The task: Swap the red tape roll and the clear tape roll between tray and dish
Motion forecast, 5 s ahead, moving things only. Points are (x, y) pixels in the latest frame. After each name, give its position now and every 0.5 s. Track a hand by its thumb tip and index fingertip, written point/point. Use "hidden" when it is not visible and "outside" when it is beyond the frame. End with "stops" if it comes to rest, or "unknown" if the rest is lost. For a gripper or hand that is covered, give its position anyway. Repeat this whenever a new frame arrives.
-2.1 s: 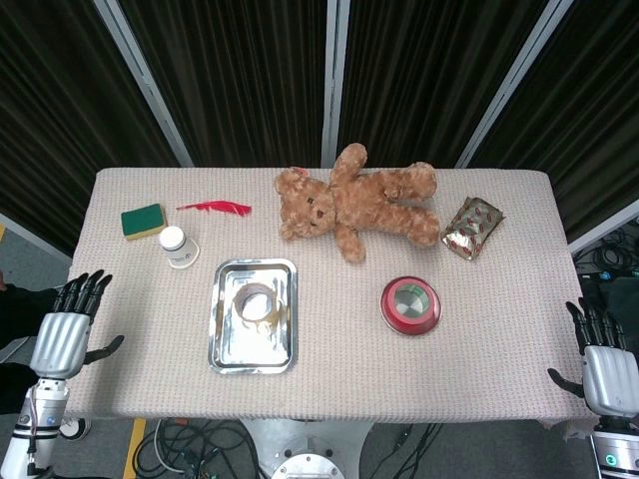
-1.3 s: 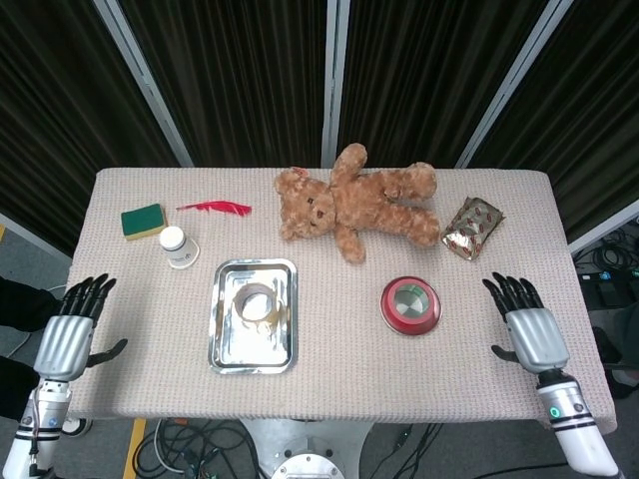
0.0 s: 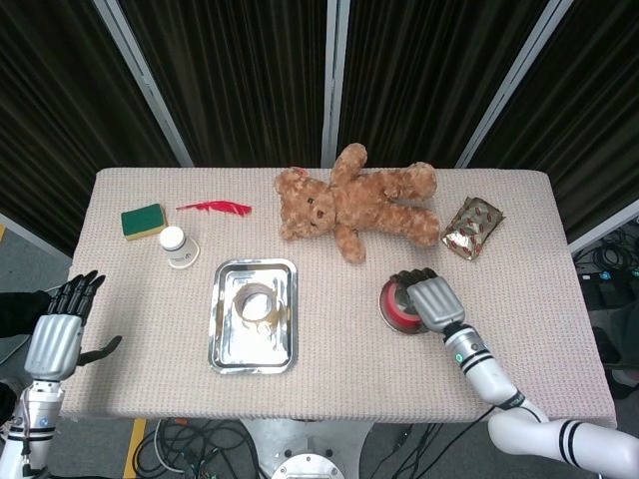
red tape roll: (408, 302) (371, 306) (334, 330) (327, 332) stops
clear yellowish tape roll: (256, 303) (256, 303) (256, 303) (256, 303) (256, 303) (256, 303) (256, 303) (263, 298) (299, 282) (326, 278) (333, 277)
left robot hand: (121, 337)/(104, 275) (119, 336)/(102, 275) (113, 340)/(93, 278) (139, 338)/(131, 276) (189, 333)/(199, 273) (242, 331)/(269, 277) (248, 333)/(280, 283) (250, 319)/(283, 281) (287, 304)/(319, 265) (315, 297)/(348, 256) (311, 316)/(349, 272)
right robot hand: (415, 328)/(391, 278) (383, 329)/(353, 283) (349, 352)/(314, 312) (387, 338)/(354, 282) (459, 314)/(448, 246) (524, 317)/(536, 244) (536, 316)/(553, 244) (541, 318)/(562, 246) (554, 318)/(582, 248) (567, 319)/(599, 253) (573, 319)/(606, 253)

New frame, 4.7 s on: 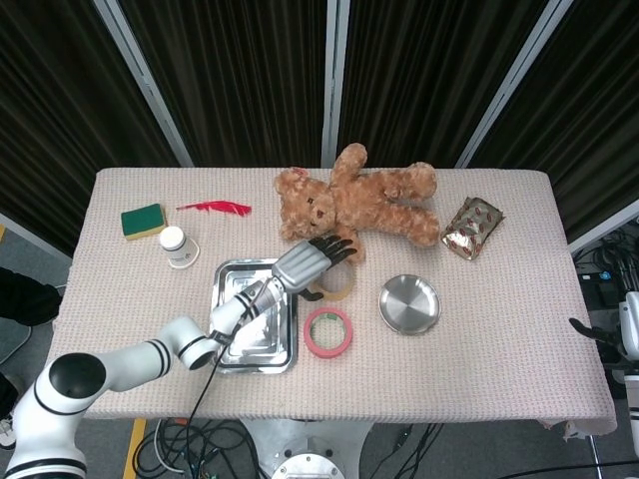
red tape roll: (327, 332) (327, 332) (327, 332) (327, 332) (329, 332) (313, 325) (270, 311) (242, 303) stops
left robot hand: (323, 295)/(356, 250) (303, 329)/(344, 286) (299, 356)/(350, 326) (308, 354)/(360, 332) (313, 352)/(360, 334) (300, 347)/(339, 327) (261, 334)/(296, 304) (225, 326)/(257, 283) (172, 330)/(186, 274) (112, 343)/(103, 281) (106, 350)/(97, 288)
right robot hand: (570, 319)/(603, 253) (574, 319)/(608, 253) (570, 319)/(603, 252) (569, 320)/(602, 252) (569, 320)/(601, 252) (567, 320)/(598, 252) (559, 319)/(588, 251) (532, 315)/(550, 245) (456, 309)/(444, 244) (371, 304)/(336, 250) (351, 297)/(316, 244)

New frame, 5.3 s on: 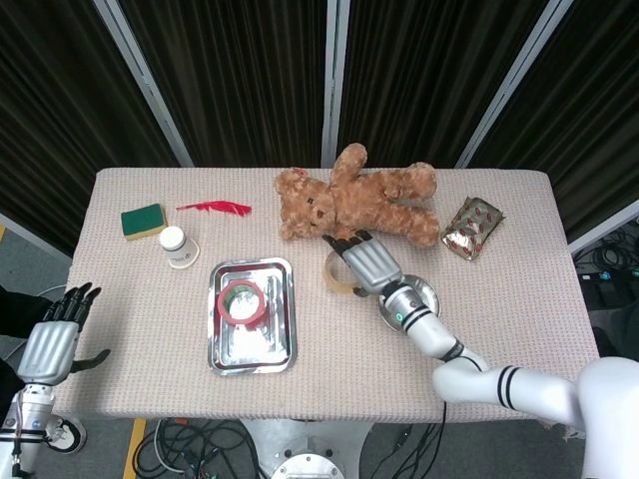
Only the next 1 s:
clear yellowish tape roll: (343, 271) (397, 286) (410, 300)
left robot hand: (110, 350)/(101, 288) (121, 350)/(115, 288) (123, 350)/(117, 288)
right robot hand: (354, 291)/(323, 237) (409, 306)/(383, 247) (424, 322)/(398, 263)

